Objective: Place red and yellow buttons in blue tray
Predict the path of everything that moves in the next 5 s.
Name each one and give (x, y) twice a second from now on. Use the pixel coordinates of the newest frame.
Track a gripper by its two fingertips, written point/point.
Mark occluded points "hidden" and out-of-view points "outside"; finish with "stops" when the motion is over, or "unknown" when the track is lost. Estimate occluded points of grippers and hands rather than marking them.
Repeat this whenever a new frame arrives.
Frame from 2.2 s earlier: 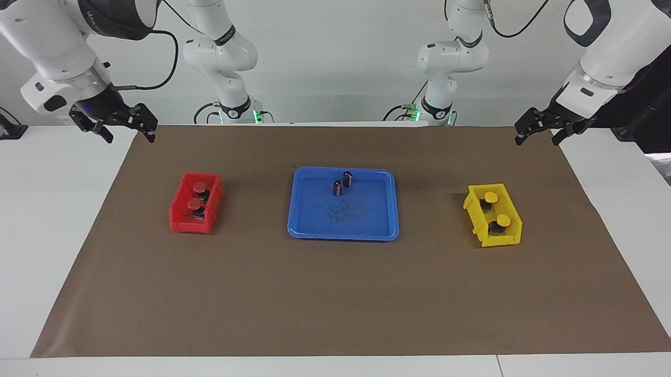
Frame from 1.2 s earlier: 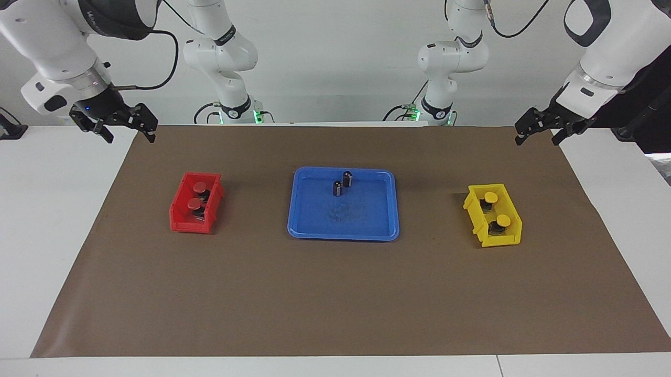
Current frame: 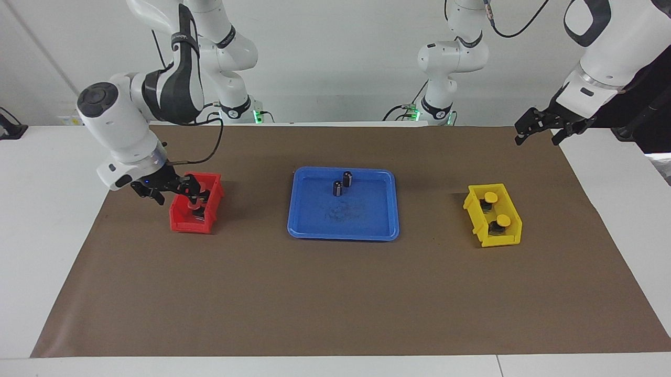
red push button: (196, 208) (196, 208) (196, 208) (196, 208) (196, 208) (196, 208) (195, 208) (199, 206) (233, 200) (327, 204) (337, 209)
robot's left gripper: (521, 142)/(555, 142) (521, 142)/(555, 142) (521, 142)/(555, 142) (521, 142)/(555, 142) (521, 142)/(555, 142) (523, 147)/(557, 147) (523, 149)/(558, 148) (510, 191)/(541, 190) (495, 218)/(517, 217) (495, 222)/(511, 221) (506, 215)/(519, 215)
robot's right gripper: (163, 203)/(194, 202) (179, 207)/(201, 206) (184, 206)/(204, 205) (184, 205)/(204, 205) (184, 205)/(204, 204) (182, 205)/(202, 204) (187, 205)/(200, 204) (179, 199)/(193, 198) (227, 193)/(242, 194) (320, 198)/(333, 200) (330, 203)/(342, 205)

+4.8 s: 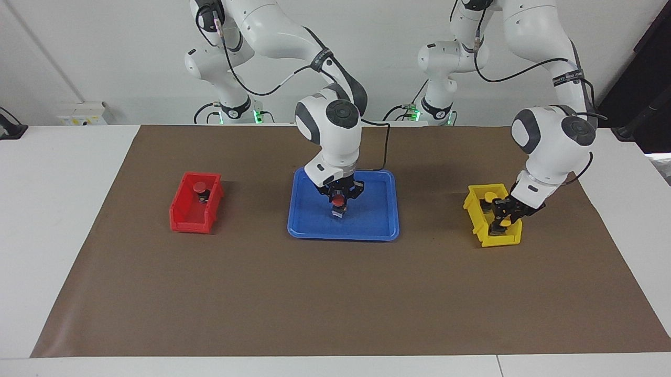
red push button: (201, 193) (201, 193) (201, 193) (201, 193) (201, 193) (201, 193) (201, 193) (201, 193) (200, 183) (299, 197) (301, 210)
yellow push button: (499, 225) (499, 210) (405, 205) (360, 207) stops
yellow push button: (488, 201) (488, 201) (488, 201) (488, 201) (488, 201) (488, 201) (488, 201) (488, 201) (488, 201) (489, 202) (507, 194)
robot's left gripper: (499, 222)/(511, 221) (505, 203)/(520, 202) (398, 201)/(411, 201) (355, 203)/(367, 204) (351, 202)/(378, 201) (475, 182)/(505, 179) (495, 201)/(516, 200) (489, 203)/(508, 202) (485, 200)/(503, 199) (482, 200)/(499, 199) (501, 193)/(514, 193)
robot's right gripper: (331, 201)/(344, 203) (327, 208)/(345, 211) (232, 199)/(262, 200) (182, 181)/(203, 179) (185, 187)/(204, 184) (189, 191)/(208, 189) (192, 193)/(210, 191) (196, 193)/(208, 192) (186, 180)/(200, 178) (292, 195)/(306, 196) (296, 212)/(309, 212)

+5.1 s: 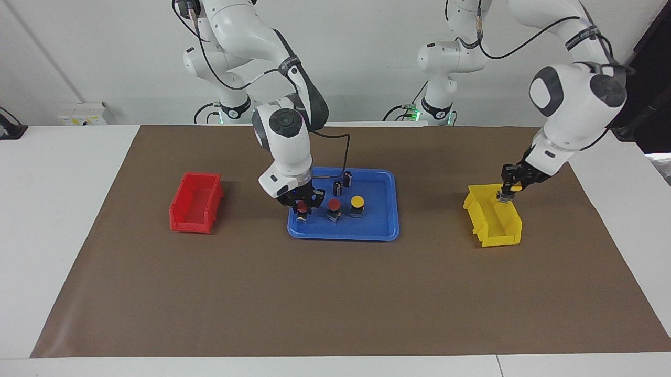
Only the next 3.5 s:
yellow push button: (510, 193) (519, 185) (428, 201) (383, 202) (377, 204) stops
robot's left gripper: (508, 188)/(521, 187) (521, 179)/(536, 178) (413, 197)/(427, 196) (377, 201)/(390, 201) (369, 201)/(385, 200) (416, 177)/(449, 175) (501, 166)/(536, 165) (520, 161)/(554, 161)
robot's right gripper: (296, 212)/(309, 213) (289, 211)/(310, 212) (202, 177)/(235, 184) (123, 145)/(159, 147) (109, 143)/(146, 144) (121, 144)/(159, 145) stops

